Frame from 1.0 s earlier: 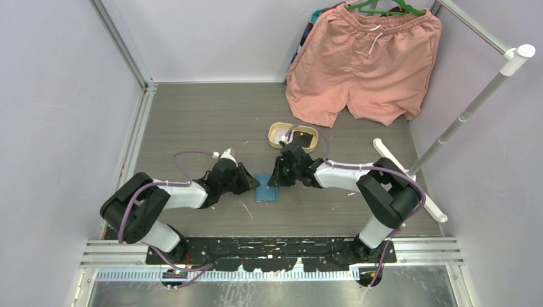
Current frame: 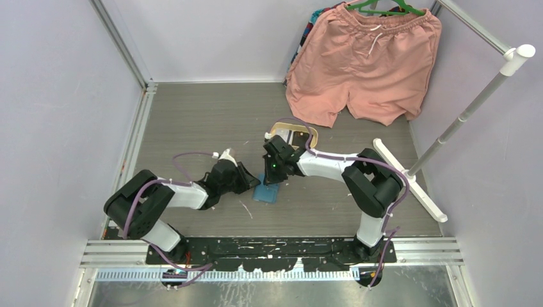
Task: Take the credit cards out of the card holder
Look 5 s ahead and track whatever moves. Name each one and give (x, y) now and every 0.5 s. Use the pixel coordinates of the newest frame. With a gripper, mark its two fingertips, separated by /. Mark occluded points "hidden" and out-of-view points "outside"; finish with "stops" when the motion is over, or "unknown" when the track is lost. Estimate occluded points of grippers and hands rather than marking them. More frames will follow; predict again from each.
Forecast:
blue card holder: (267, 189) (268, 190) (269, 193) (269, 194) (269, 194) (269, 194) (269, 194) (270, 194) (272, 195) (277, 196) (277, 196)
robot's left gripper: (257, 183)/(260, 182) (257, 183)/(260, 182) (258, 184)/(261, 183) (258, 185)/(261, 184) (258, 185)/(261, 184) (259, 185)/(261, 184) (259, 185)/(262, 184) (259, 185)/(262, 184) (260, 184)/(262, 183) (256, 189)/(260, 187) (263, 197)/(268, 198)
robot's right gripper: (265, 184)/(265, 184) (266, 185)/(266, 185) (267, 189)/(267, 189) (269, 194)/(269, 193) (269, 193)/(269, 193) (267, 191)/(267, 191) (266, 190)/(267, 190) (265, 190)/(265, 190) (271, 191)/(271, 191) stops

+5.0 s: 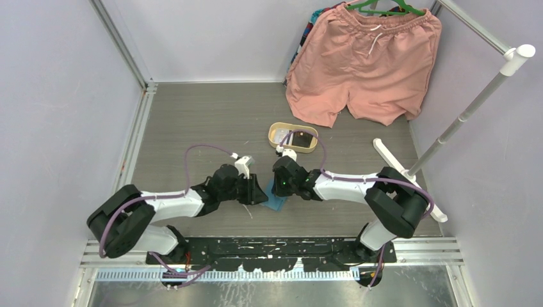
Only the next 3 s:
blue card holder: (277, 196) (281, 195) (285, 194) (285, 194) (279, 186) (273, 183) (267, 182)
robot's left gripper: (263, 197)/(267, 198) (269, 197)/(273, 198) (275, 195)/(278, 196) (275, 195)/(278, 195) (270, 187)/(273, 187) (252, 169)/(272, 166) (200, 136)/(223, 133)
robot's right gripper: (274, 190)/(274, 190) (275, 189)/(277, 189) (279, 185)/(287, 184) (287, 187)/(290, 187) (298, 170)/(301, 170) (294, 163)/(317, 165) (302, 152)/(326, 155)

